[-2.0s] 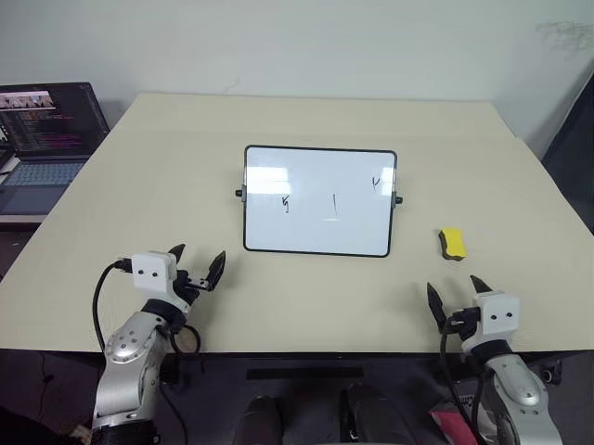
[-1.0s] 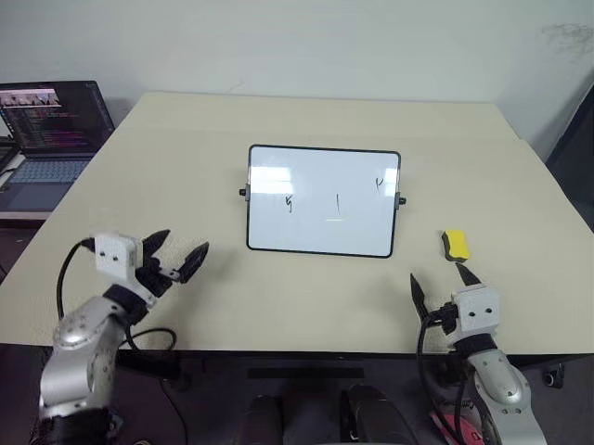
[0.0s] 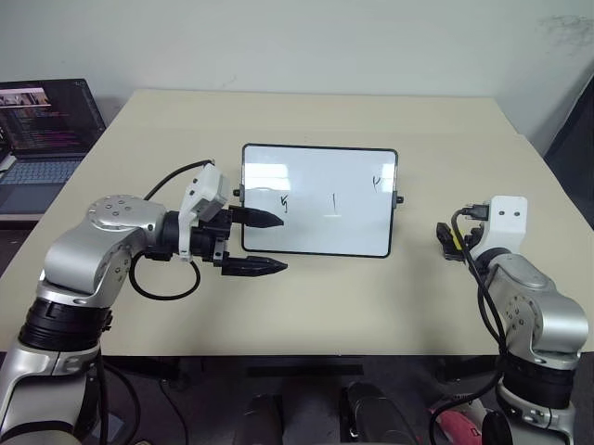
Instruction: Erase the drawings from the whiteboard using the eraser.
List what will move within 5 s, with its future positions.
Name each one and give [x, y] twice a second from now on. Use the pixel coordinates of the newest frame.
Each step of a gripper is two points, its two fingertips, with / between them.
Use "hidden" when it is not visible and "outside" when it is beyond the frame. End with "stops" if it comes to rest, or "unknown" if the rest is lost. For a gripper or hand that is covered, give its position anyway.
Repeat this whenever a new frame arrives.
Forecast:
yellow and black eraser: [453, 244] [453, 244] [455, 243] [459, 236] [394, 235] [313, 199] [289, 190] [292, 227] [279, 224] [273, 213] [276, 167]
left gripper: [284, 223]/[288, 266] [299, 227]/[300, 271] [300, 227]/[302, 271] [297, 225]/[303, 267] [232, 204]/[260, 226] [213, 219]/[239, 242] [224, 222]/[243, 250] [228, 224]/[248, 254] [230, 224]/[249, 255] [232, 224]/[250, 255] [235, 225]/[253, 257]
right gripper: [438, 223]/[482, 225] [433, 233]/[474, 235] [441, 234]/[468, 235] [443, 228]/[471, 230] [374, 233]/[401, 225] [296, 203]/[320, 187] [278, 196]/[297, 183] [283, 233]/[302, 220] [270, 230]/[288, 216] [263, 219]/[283, 205] [263, 171]/[285, 157]

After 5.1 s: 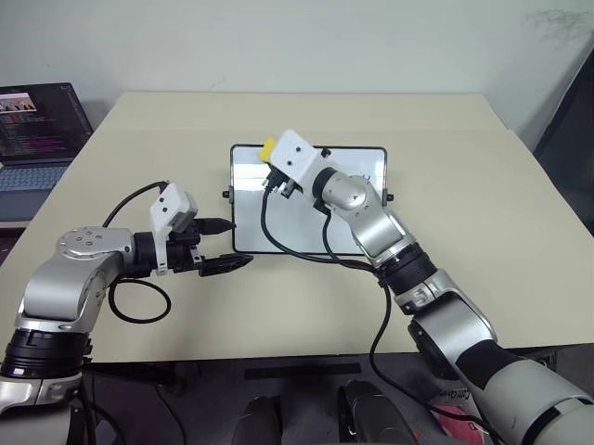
yellow and black eraser: [277, 158] [318, 143] [352, 222] [355, 192] [334, 201] [328, 211] [322, 217] [314, 226] [339, 207] [367, 188] [384, 172]
left gripper: [236, 225]/[253, 258] [242, 226]/[258, 258] [251, 221]/[265, 253] [255, 219]/[271, 252] [255, 225]/[271, 258] [256, 226]/[272, 258] [257, 226]/[272, 258] [257, 226]/[273, 259] [265, 218]/[281, 251] [275, 211]/[291, 245] [286, 210]/[301, 246]
right gripper: [263, 161]/[285, 147] [297, 144]/[324, 126] [330, 223]/[355, 206] [341, 194]/[361, 176] [325, 206]/[344, 193] [319, 216]/[338, 203] [313, 223]/[332, 209] [305, 232]/[324, 219] [330, 211]/[348, 197] [355, 191]/[375, 176] [371, 174]/[393, 164]

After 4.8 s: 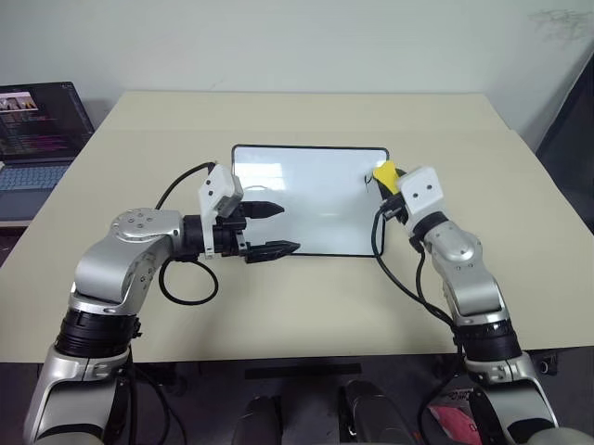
yellow and black eraser: [389, 178] [377, 164] [355, 206] [366, 182] [366, 187] [357, 211] [349, 223] [416, 242] [453, 250] [458, 249] [460, 248]
left gripper: [285, 210]/[301, 245] [288, 211]/[303, 248] [285, 214]/[300, 249] [284, 216]/[299, 251] [284, 216]/[299, 251] [284, 216]/[299, 251] [286, 218]/[300, 254] [291, 236]/[299, 276] [295, 243]/[302, 286] [301, 240]/[308, 283] [304, 239]/[311, 283]
right gripper: [375, 179]/[397, 169] [366, 167]/[387, 156] [346, 210]/[365, 197] [356, 187]/[377, 175] [355, 189]/[378, 180] [347, 213]/[369, 205] [333, 224]/[359, 213] [399, 238]/[427, 229] [434, 245]/[465, 239] [434, 243]/[470, 240] [429, 239]/[477, 238]

